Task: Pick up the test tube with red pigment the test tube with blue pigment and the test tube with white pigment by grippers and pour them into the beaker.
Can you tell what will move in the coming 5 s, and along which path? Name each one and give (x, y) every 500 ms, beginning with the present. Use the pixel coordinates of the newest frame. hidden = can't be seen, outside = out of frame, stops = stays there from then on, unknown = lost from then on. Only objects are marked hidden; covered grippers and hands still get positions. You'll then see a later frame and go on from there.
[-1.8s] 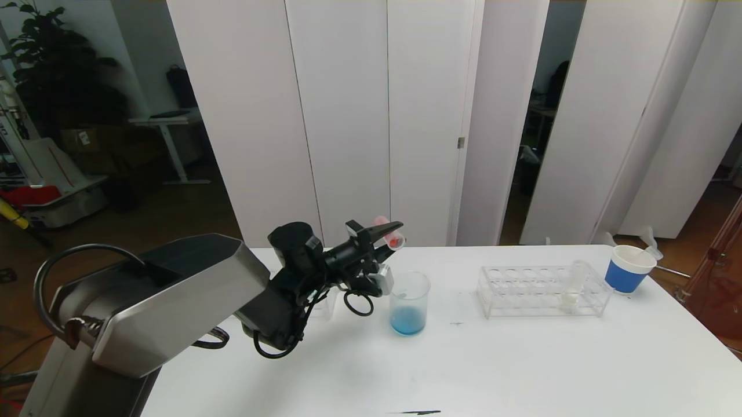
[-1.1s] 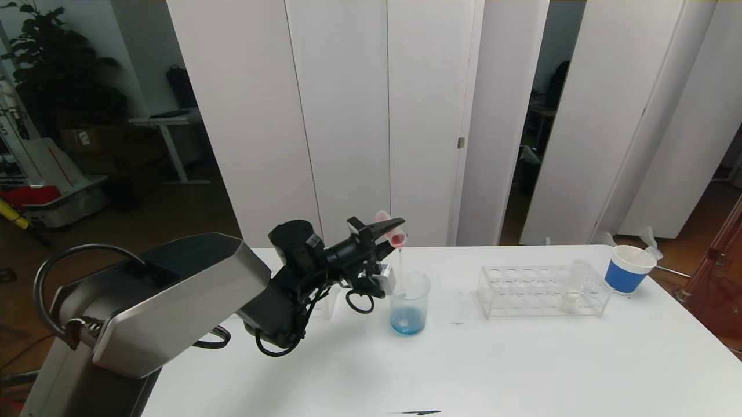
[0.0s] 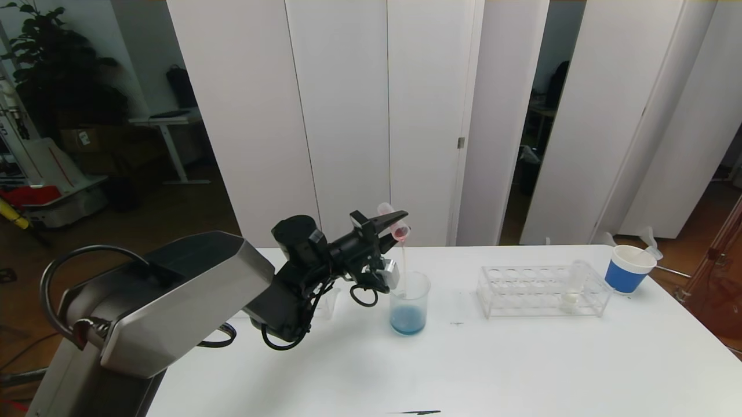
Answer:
test tube with red pigment: (393, 222) (394, 217) (393, 213) (393, 210) (394, 201) (378, 183) hidden hidden hidden hidden hidden
robot's left gripper: (398, 221) (398, 216) (398, 212) (398, 210) (401, 201) (356, 164) (328, 197) (293, 241) (201, 210) (125, 163) (131, 188)

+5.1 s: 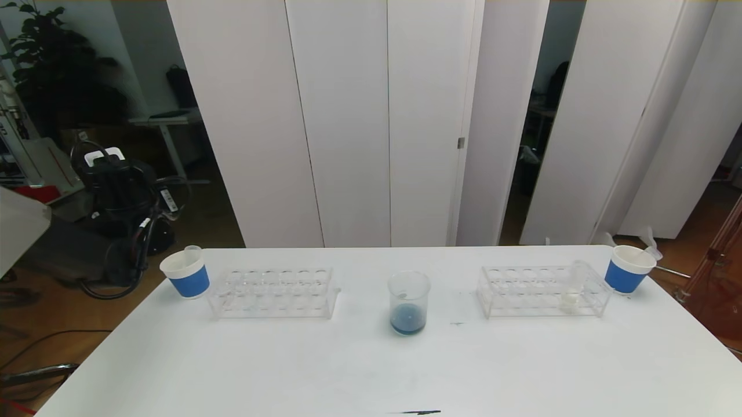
robot's left gripper: (134, 197) (148, 228) (157, 245) (159, 249) (159, 245) (149, 227) (125, 192) (67, 215) (20, 327) outside outside

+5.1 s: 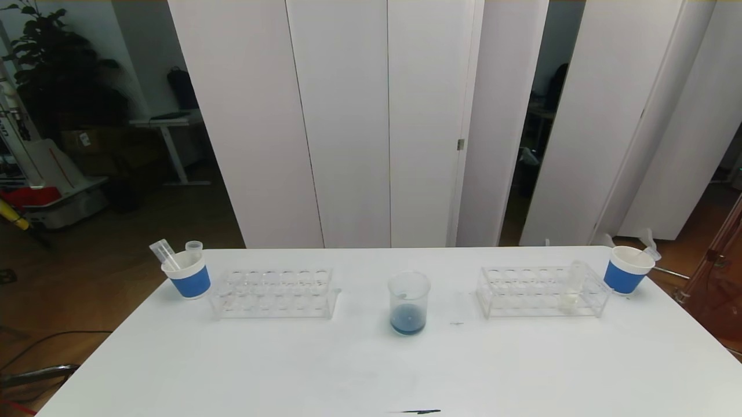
robot's right gripper: outside outside outside outside outside outside outside outside (693, 210) (656, 272) (618, 289)

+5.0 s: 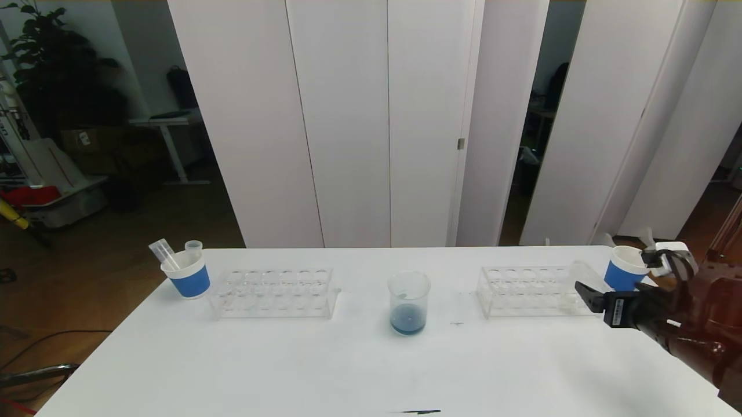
test tube with white pigment: (574, 286) (574, 286) (574, 286) (574, 286) (573, 285) (575, 282) (580, 262) (583, 227) (560, 175) (526, 168) (490, 178)
robot's right gripper: (618, 289) (593, 281) (580, 273) (576, 274) (576, 273) (577, 271) (582, 256) (588, 220) (560, 158) (529, 134) (486, 165)

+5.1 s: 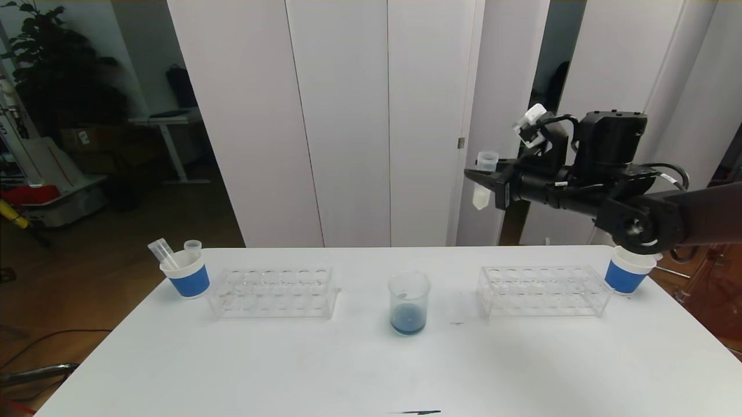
test tube with white pigment: (485, 180) (466, 179) (451, 183) (443, 194) (435, 205) (426, 212) (423, 215) (422, 216) (420, 215) (418, 211) (415, 206)
robot's right gripper: (482, 168) (456, 187) (449, 173) (436, 192) (431, 206) (425, 205) (422, 213) (419, 215) (418, 213) (416, 211) (413, 205)

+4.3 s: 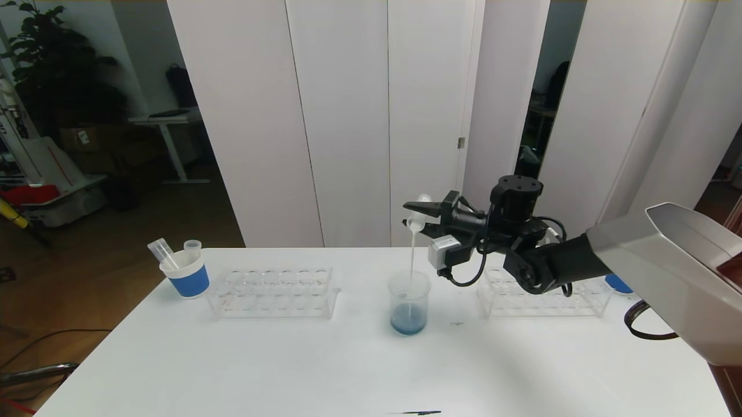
test tube with white pigment: (419, 213) (416, 208) (414, 202) (417, 193) (442, 169) (467, 144) (482, 130) hidden (586, 233) (642, 215) (681, 176)
robot's right gripper: (417, 212) (414, 207) (410, 202) (405, 198) (411, 173) (449, 121) (497, 122) (554, 178) (587, 222) (649, 203) (686, 168)

